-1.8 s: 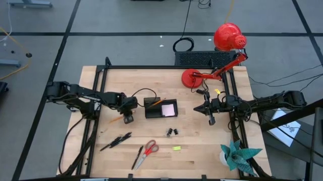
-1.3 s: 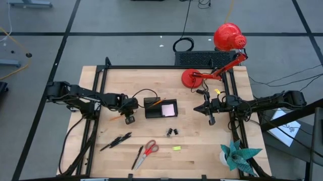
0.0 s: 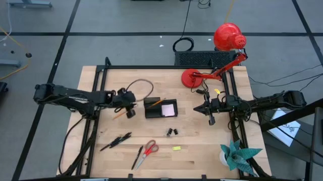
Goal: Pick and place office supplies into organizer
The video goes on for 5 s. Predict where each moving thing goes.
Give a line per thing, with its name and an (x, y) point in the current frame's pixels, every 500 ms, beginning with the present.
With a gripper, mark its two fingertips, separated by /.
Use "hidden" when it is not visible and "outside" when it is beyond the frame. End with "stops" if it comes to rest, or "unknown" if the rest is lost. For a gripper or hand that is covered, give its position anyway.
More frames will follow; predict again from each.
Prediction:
black desk organizer: (161, 108) (161, 108) (158, 110) (155, 114) (156, 116) (158, 118) (160, 120) (160, 120) (160, 118) (159, 114) (158, 110)
orange pencil: (157, 103) (157, 103) (154, 102) (150, 102) (153, 107) (156, 109) (159, 110) (159, 110) (159, 108) (158, 105) (157, 102)
robot's left gripper: (136, 101)/(137, 104) (134, 101)/(136, 107) (132, 104)/(134, 110) (131, 102)/(133, 108) (134, 105)/(135, 111) (139, 106)/(141, 112) (143, 97)/(145, 104) (138, 103)/(140, 110) stops
robot's right gripper: (194, 109)/(194, 109) (194, 109)/(194, 109) (193, 109)/(193, 109) (193, 109)/(193, 109) (193, 108)/(193, 108) (193, 108)/(193, 108) (190, 118)/(190, 118) (170, 129)/(170, 129) (171, 126)/(171, 126) (172, 119)/(172, 119) (173, 112)/(173, 112)

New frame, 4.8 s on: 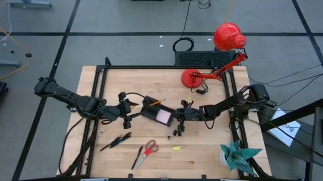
robot's left gripper: (139, 104)/(141, 112) (139, 104)/(141, 112) (139, 105)/(141, 113) (139, 105)/(140, 113) (138, 109)/(139, 117) (126, 123)/(126, 131) (125, 134)/(126, 142) (130, 141)/(131, 148) (126, 130)/(128, 136) stops
robot's right gripper: (173, 114)/(173, 114) (175, 107)/(175, 107) (175, 103)/(175, 103) (173, 106)/(173, 106) (172, 112)/(172, 110) (183, 120)/(183, 120) stops

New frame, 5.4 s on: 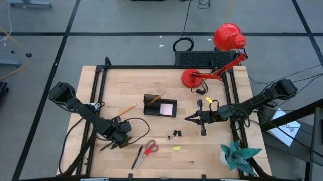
black pen: (111, 144) (111, 144) (111, 143) (107, 138) (104, 134) stops
black pen: (121, 139) (121, 139) (121, 138) (126, 135) (135, 129) (146, 112) (148, 102) (150, 98) stops
robot's left gripper: (125, 129)/(127, 136) (124, 129)/(127, 136) (126, 132)/(127, 135) (128, 133)/(128, 134) (142, 125)/(142, 126) (155, 111)/(155, 113) (155, 101)/(155, 102) (155, 94)/(155, 95) (157, 96)/(156, 97) (157, 98)/(157, 98) (157, 96)/(157, 100)

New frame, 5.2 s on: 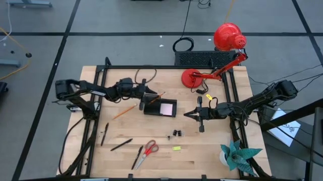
black pen: (122, 145) (122, 145) (122, 145) (122, 145) (124, 143) (130, 138) (136, 134) (142, 123) (149, 105) (154, 99) (154, 99)
robot's left gripper: (158, 94)/(157, 99) (136, 105)/(136, 109) (124, 125)/(125, 129) (122, 139)/(123, 145) (124, 140)/(125, 146) (125, 140)/(126, 142) (135, 143)/(135, 145) (149, 119)/(149, 120) (155, 104)/(155, 105) (157, 97)/(157, 97) (159, 97)/(159, 97)

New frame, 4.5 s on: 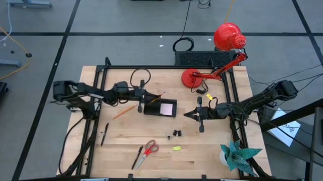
robot's left gripper: (157, 97)/(157, 97) (159, 97)/(159, 97) (158, 98)/(158, 98) (158, 97)/(158, 100) (152, 97)/(152, 101) (130, 99)/(131, 103) (130, 103)/(132, 110) (130, 106)/(131, 111) (130, 108)/(131, 111) (130, 109)/(131, 110) (133, 107)/(133, 108)

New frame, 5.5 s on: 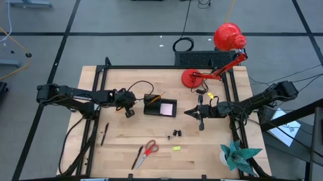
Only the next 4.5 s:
orange pencil: (127, 106) (136, 98) (150, 92) (157, 94) (159, 96) (158, 97) stops
robot's left gripper: (135, 103)/(135, 104) (142, 94)/(142, 95) (157, 90)/(157, 91) (163, 93)/(163, 94) (163, 95)/(163, 96) (158, 94)/(158, 95) (160, 96)/(160, 97) (160, 97)/(160, 98) (159, 92)/(159, 97) (134, 97)/(135, 103)

